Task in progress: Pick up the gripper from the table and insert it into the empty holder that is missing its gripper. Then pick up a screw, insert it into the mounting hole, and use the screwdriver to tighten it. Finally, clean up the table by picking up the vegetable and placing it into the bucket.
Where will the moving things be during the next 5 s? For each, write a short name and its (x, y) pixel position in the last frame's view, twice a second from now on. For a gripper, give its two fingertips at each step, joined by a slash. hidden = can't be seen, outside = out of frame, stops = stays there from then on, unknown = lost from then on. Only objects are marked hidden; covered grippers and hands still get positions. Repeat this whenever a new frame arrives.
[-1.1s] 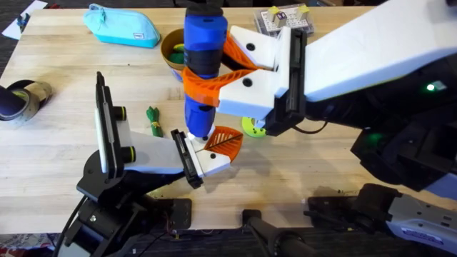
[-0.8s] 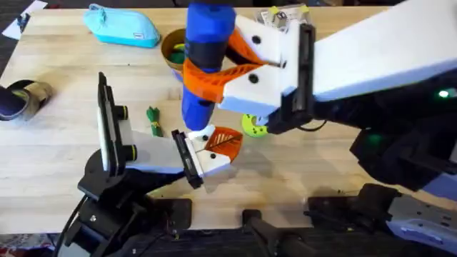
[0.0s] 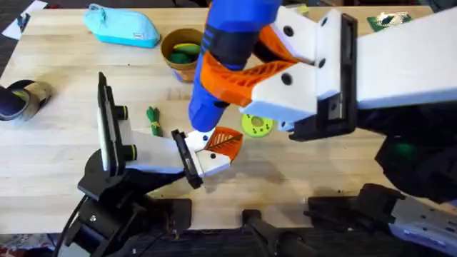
blue electric screwdriver: (224, 63) (217, 66) (213, 70) (210, 73) (210, 75) (212, 71) (216, 61) (223, 49) (246, 52) (283, 84) (299, 87)
robot's right gripper: (203, 44)/(203, 42) (191, 52)/(191, 51) (190, 60)/(191, 58) (190, 60)/(191, 58) (190, 64)/(191, 63) (190, 66)/(191, 64) (191, 66)/(191, 65) (214, 21)/(215, 18) (239, 26)/(240, 25) (265, 76)/(266, 75) (292, 72)/(292, 71)

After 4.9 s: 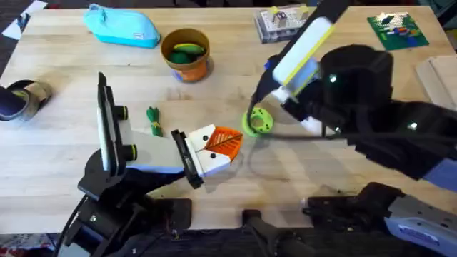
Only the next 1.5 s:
blue electric screwdriver: (291, 87) (306, 94) (295, 105) (288, 107)
robot's right gripper: (278, 76)/(279, 75) (297, 86)/(298, 86) (273, 102)/(274, 101) (268, 108)/(270, 91)

